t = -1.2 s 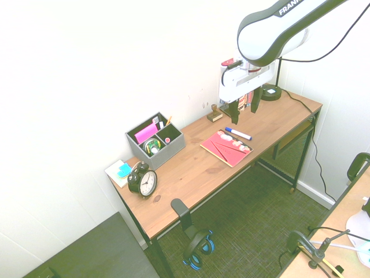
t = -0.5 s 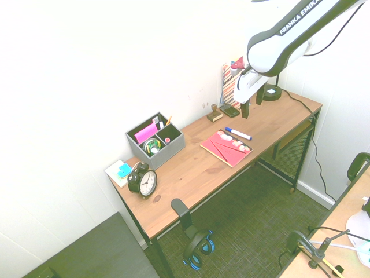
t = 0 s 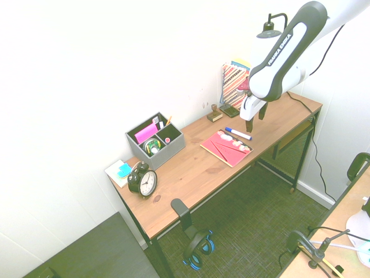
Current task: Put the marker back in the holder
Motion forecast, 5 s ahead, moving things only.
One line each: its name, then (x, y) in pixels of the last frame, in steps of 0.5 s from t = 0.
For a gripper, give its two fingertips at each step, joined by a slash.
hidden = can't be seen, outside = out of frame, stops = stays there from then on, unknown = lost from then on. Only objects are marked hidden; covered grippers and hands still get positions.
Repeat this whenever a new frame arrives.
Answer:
white marker with blue cap: (238, 134) (238, 134) (238, 134) (238, 134) (240, 132) (228, 118) (199, 119) (174, 128) (172, 131) (171, 135) (171, 141)
robot gripper: (249, 132)/(261, 119) (246, 136)/(257, 125) (244, 140)/(253, 131) (241, 138)/(246, 132) (242, 136)/(245, 133) (229, 121)/(233, 118) (198, 121)/(203, 120) (172, 128)/(177, 129) (170, 131)/(175, 133) (167, 131)/(175, 134) (174, 115)/(192, 118)

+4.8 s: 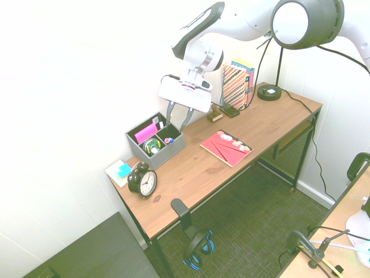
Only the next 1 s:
robot gripper: (166, 127)/(180, 132) (187, 98)/(211, 99) (222, 90)/(245, 83)

